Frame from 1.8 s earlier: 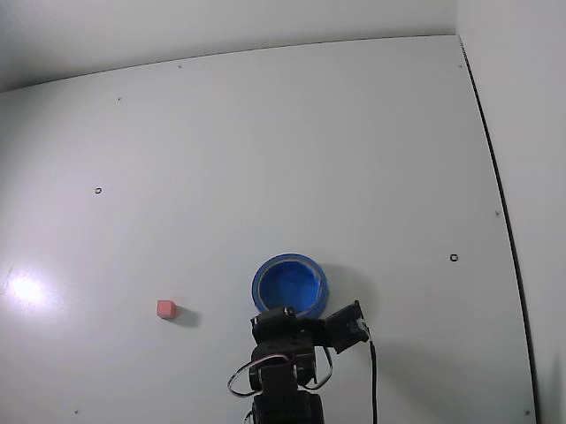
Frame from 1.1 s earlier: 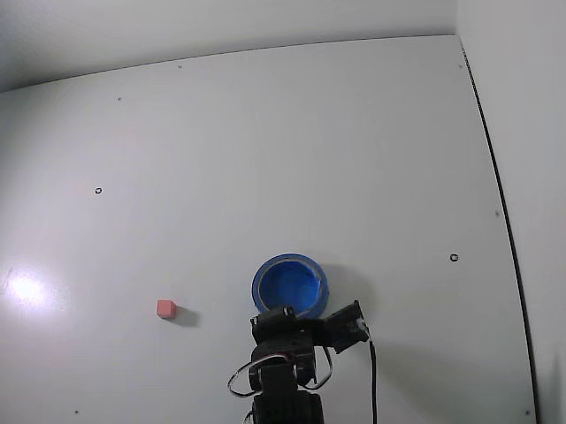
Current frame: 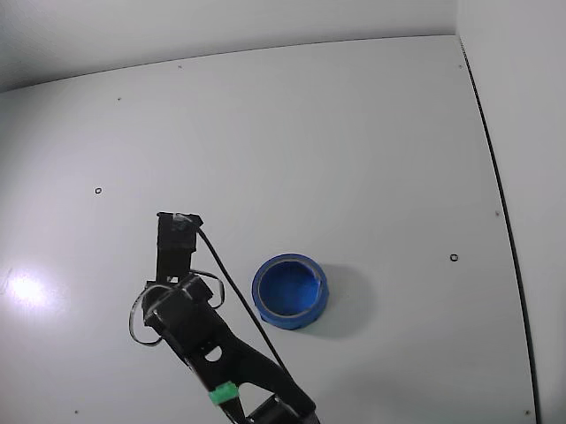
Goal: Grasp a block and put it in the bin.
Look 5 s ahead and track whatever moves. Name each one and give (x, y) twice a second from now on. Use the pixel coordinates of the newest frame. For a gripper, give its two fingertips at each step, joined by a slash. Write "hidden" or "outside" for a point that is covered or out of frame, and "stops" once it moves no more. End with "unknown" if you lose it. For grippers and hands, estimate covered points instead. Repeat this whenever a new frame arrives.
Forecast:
gripper: (172, 300)/(144, 292) (168, 297)/(125, 287) (178, 310)/(138, 302) (174, 305)/(135, 298) (188, 295)/(177, 292) (276, 237)/(267, 229) (300, 286)/(292, 277) (300, 284)/(283, 265) (288, 239)/(288, 239) (288, 258)/(288, 258) (300, 314)/(300, 314)

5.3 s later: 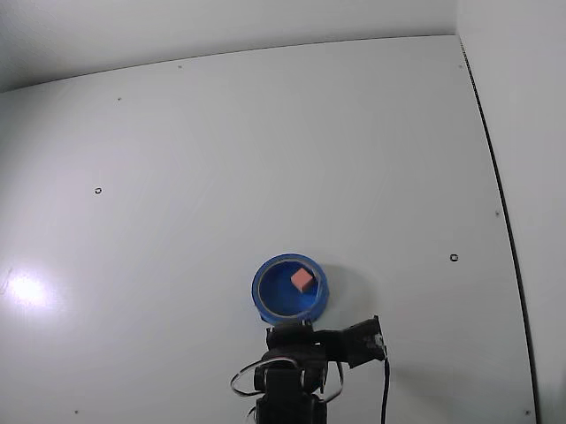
gripper: (304, 341)/(304, 341) (289, 344)/(289, 344) stops

